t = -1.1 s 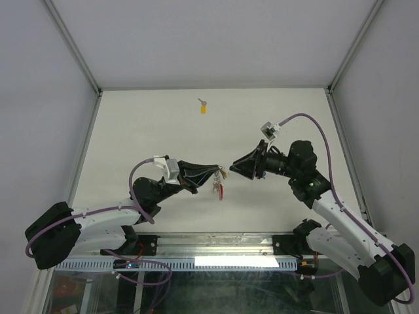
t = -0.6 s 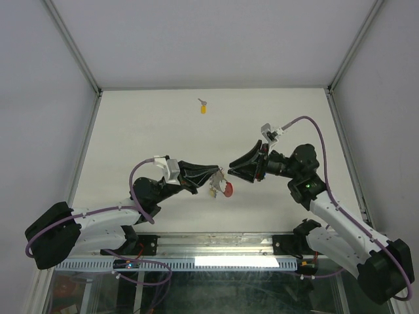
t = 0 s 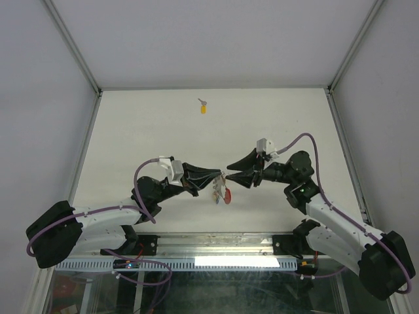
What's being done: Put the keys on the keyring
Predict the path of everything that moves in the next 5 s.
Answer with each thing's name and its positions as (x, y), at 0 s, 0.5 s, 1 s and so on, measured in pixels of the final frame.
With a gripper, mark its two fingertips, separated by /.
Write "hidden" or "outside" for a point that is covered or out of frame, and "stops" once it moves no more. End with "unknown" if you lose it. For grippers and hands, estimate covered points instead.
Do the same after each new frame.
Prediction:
metal keyring with red handle and tagged keys: (222, 188) (221, 189) (221, 189) (232, 176) (237, 167) (235, 158) (232, 155) (231, 158) stops
robot's left gripper: (221, 170)/(221, 171) (221, 172)/(222, 173) (220, 168)/(221, 172) (218, 152)/(229, 170) (225, 153)/(237, 170) (225, 154)/(240, 171) (226, 152)/(242, 167) (228, 149)/(241, 159) (230, 150)/(240, 157) (233, 152)/(234, 153) (229, 155)/(230, 156)
robot's right gripper: (225, 175)/(226, 167) (221, 175)/(222, 170) (222, 172)/(222, 172) (234, 157)/(234, 157) (243, 151)/(243, 151) (243, 141)/(243, 141) (240, 141)/(240, 141) (238, 143)/(238, 143) (237, 145)/(237, 145) (237, 147)/(237, 147) (237, 152)/(237, 152)

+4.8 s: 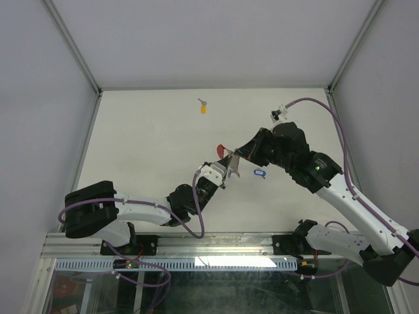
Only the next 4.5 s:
metal keyring with red handle and tagged keys: (229, 160) (230, 161) (229, 166) (233, 167) (222, 177) stops
robot's left gripper: (230, 155)/(231, 155) (228, 155)/(228, 156) (221, 151)/(226, 154) (198, 147)/(220, 159) (175, 134)/(200, 140) (172, 140)/(197, 147) (165, 141)/(189, 145) (154, 139)/(178, 141) (141, 146)/(166, 147) (136, 156)/(161, 155)
robot's right gripper: (237, 151)/(237, 151) (235, 154)/(235, 154) (233, 157)/(233, 157) (242, 157)/(242, 157) (230, 167)/(230, 167) (221, 165)/(221, 165) (211, 158)/(213, 158) (227, 146)/(241, 143) (261, 152)/(283, 146) (274, 162)/(298, 159)

